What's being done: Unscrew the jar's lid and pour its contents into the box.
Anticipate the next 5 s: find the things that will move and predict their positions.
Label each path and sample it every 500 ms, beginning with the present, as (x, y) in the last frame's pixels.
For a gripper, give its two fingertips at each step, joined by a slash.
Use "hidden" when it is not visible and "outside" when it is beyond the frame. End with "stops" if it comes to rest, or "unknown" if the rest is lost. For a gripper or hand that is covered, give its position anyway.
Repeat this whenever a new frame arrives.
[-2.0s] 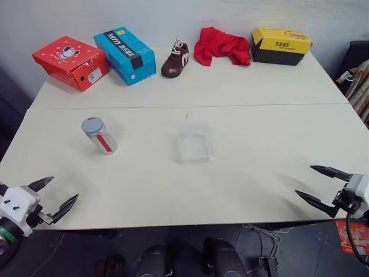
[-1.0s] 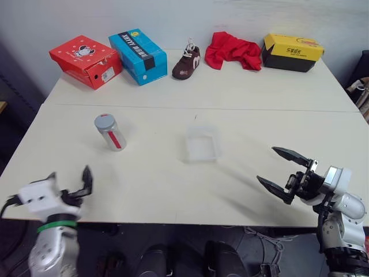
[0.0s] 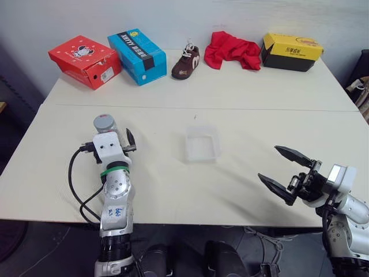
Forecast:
silver jar with red stripe: (111, 134) (112, 133) (127, 120) (165, 130) (186, 140) (190, 140) (192, 144) (193, 147) (194, 144) (199, 150) (200, 149)
round grey lid: (104, 122) (105, 121) (120, 105) (163, 113) (185, 122) (190, 124) (192, 128) (194, 132) (195, 128) (201, 133) (201, 133)
left gripper: (98, 132)/(127, 128) (99, 128)/(125, 123) (117, 112)/(140, 117) (161, 118)/(178, 134) (182, 126)/(197, 147) (184, 127)/(198, 149) (187, 130)/(200, 154) (189, 133)/(203, 158) (189, 131)/(204, 152) (196, 136)/(210, 157) (197, 135)/(211, 156)
right gripper: (274, 147)/(258, 173) (276, 148)/(259, 174) (265, 135)/(249, 161) (220, 102)/(207, 132) (184, 100)/(172, 131) (182, 109)/(171, 139) (186, 107)/(180, 141) (189, 104)/(189, 142) (189, 103)/(188, 141) (184, 104)/(179, 138) (186, 110)/(182, 142)

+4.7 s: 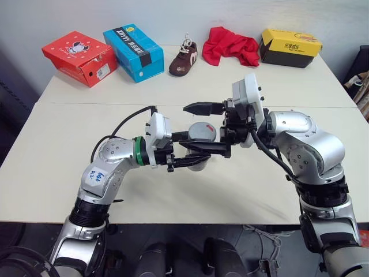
right gripper: (183, 109)/(178, 142) (189, 111)/(185, 142) (199, 111)/(196, 141) (203, 108)/(198, 137) (184, 107)/(179, 139) (186, 109)/(181, 140) (202, 111)/(198, 139) (211, 114)/(209, 142) (203, 117)/(202, 147) (190, 119)/(188, 147) (188, 123)/(187, 144)

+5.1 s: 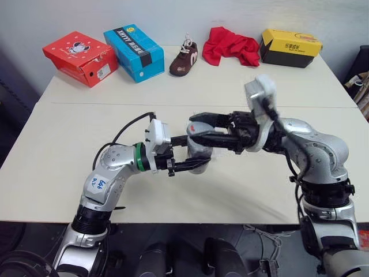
silver jar with red stripe: (199, 152) (191, 133) (182, 114) (181, 99) (200, 94) (205, 94) (180, 95) (112, 118) (61, 143) (61, 146) (59, 150)
round grey lid: (201, 131) (232, 140) (263, 149) (291, 157) (296, 158) (295, 158) (292, 157) (289, 156) (288, 156) (286, 155) (285, 155)
small dark piece: hidden hidden hidden hidden hidden (216, 154) (214, 153) (213, 153) (212, 153) (210, 153) (209, 154)
left gripper: (196, 139)/(211, 159) (189, 122)/(202, 141) (182, 104)/(194, 123) (182, 89)/(189, 107) (209, 90)/(205, 95) (219, 96)/(212, 90) (179, 92)/(188, 96) (99, 113)/(122, 116) (47, 141)/(75, 136) (45, 154)/(77, 152) (46, 173)/(75, 180)
right gripper: (189, 118)/(189, 136) (222, 124)/(216, 142) (255, 129)/(243, 148) (278, 137)/(262, 157) (271, 150)/(256, 170) (272, 156)/(255, 175) (272, 150)/(256, 171) (264, 143)/(251, 170) (255, 145)/(245, 176) (272, 160)/(262, 190) (303, 174)/(290, 201)

